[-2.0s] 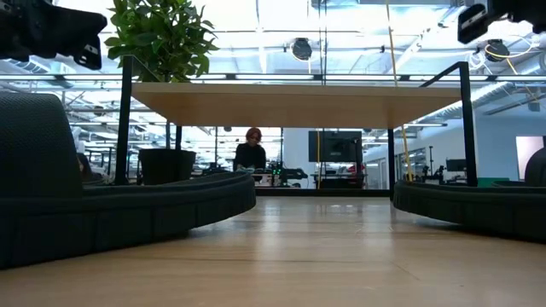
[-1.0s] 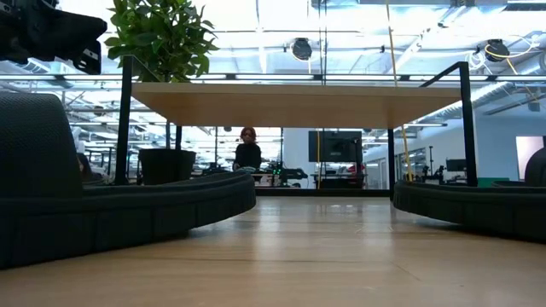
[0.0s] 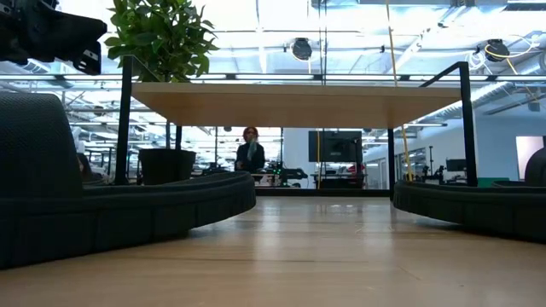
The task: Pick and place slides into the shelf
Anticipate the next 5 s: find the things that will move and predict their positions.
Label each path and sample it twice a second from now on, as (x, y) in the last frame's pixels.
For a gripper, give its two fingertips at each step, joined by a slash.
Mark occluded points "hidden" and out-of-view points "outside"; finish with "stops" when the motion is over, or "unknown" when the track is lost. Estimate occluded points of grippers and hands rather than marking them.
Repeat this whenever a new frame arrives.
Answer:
black slide sandal: (493, 205) (493, 205) (493, 205) (493, 205) (492, 204) (483, 202) (471, 193) (448, 144) (401, 44) (342, 23) (314, 23)
robot's left gripper: (105, 29)/(102, 27) (105, 34)/(102, 32) (105, 40)/(102, 38) (105, 41)/(102, 39) (105, 41)/(102, 39) (104, 48)/(101, 46) (104, 48)/(101, 46) (104, 48)/(101, 46) stops

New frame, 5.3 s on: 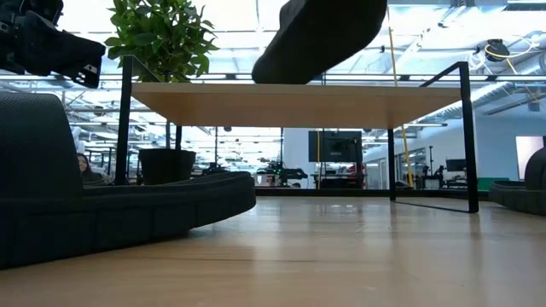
black slide sandal: (324, 39) (354, 45) (386, 66) (393, 71) (401, 76) stops
wooden shelf with black metal legs: (296, 115) (296, 115) (296, 115) (303, 115) (309, 115) stops
robot's left gripper: (103, 52)/(100, 50) (102, 58)/(99, 56) (103, 56)/(100, 54) (103, 58)/(100, 56) (103, 58)/(99, 56) (103, 58)/(99, 56) (102, 61)/(99, 59) (102, 61)/(99, 60) (101, 70)/(98, 69) (106, 67)/(103, 66) (106, 67)/(103, 66)
robot's right gripper: outside (361, 11)/(361, 11) (382, 52)/(382, 52) (394, 69)/(394, 68) (405, 85)/(404, 80) (410, 49)/(402, 38) outside/(391, 1) (387, 28)/(377, 34) (375, 18)/(361, 29) (374, 56)/(362, 68) (385, 70)/(373, 84)

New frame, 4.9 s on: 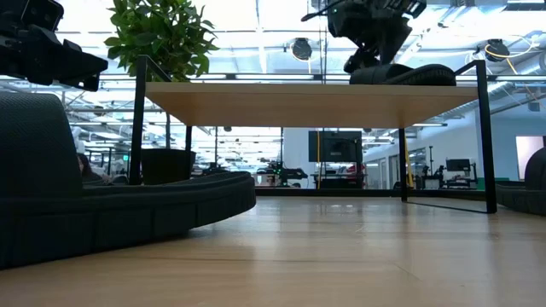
black slide sandal: (403, 76) (405, 74) (409, 72) (405, 69) (400, 67) (396, 65) stops
robot's right gripper: (384, 67)/(372, 81) (390, 65)/(378, 83) (387, 70)/(386, 72) (364, 55)/(364, 55) (375, 39)/(375, 39) (381, 50)/(381, 50) (382, 57)/(382, 58) (385, 54)/(382, 70) (384, 12)/(377, 24) outside outside

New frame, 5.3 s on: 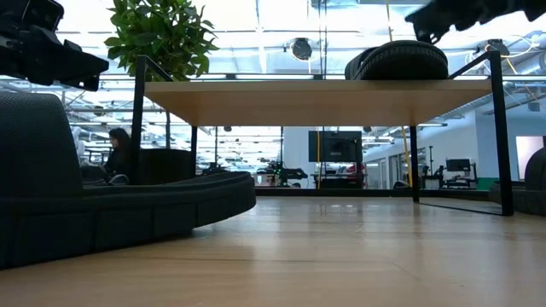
robot's left gripper: (107, 68)/(104, 67) (106, 71)/(103, 70) (109, 73)/(106, 72) (84, 5)/(80, 3) outside outside outside outside outside outside outside
robot's right gripper: (409, 14)/(409, 14) outside outside outside outside outside outside outside stops

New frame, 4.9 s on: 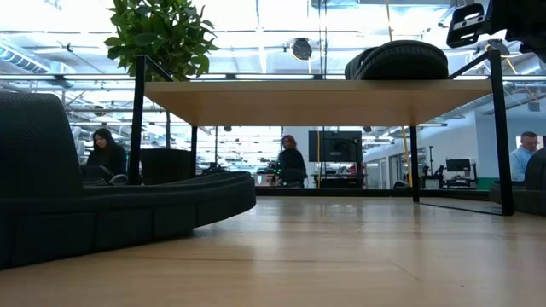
black slide sandal: (90, 194) (90, 194) (98, 193) (105, 189) (124, 147) (222, 9) (287, 12) (295, 32) (288, 31) (281, 48) (280, 57)
robot's left gripper: outside outside (29, 87)/outside (63, 157)/(0, 190) (62, 104)/(60, 105) outside outside (292, 22)/(292, 22) (284, 24)/(284, 24) (272, 52)/(272, 52) (274, 68)/(274, 68)

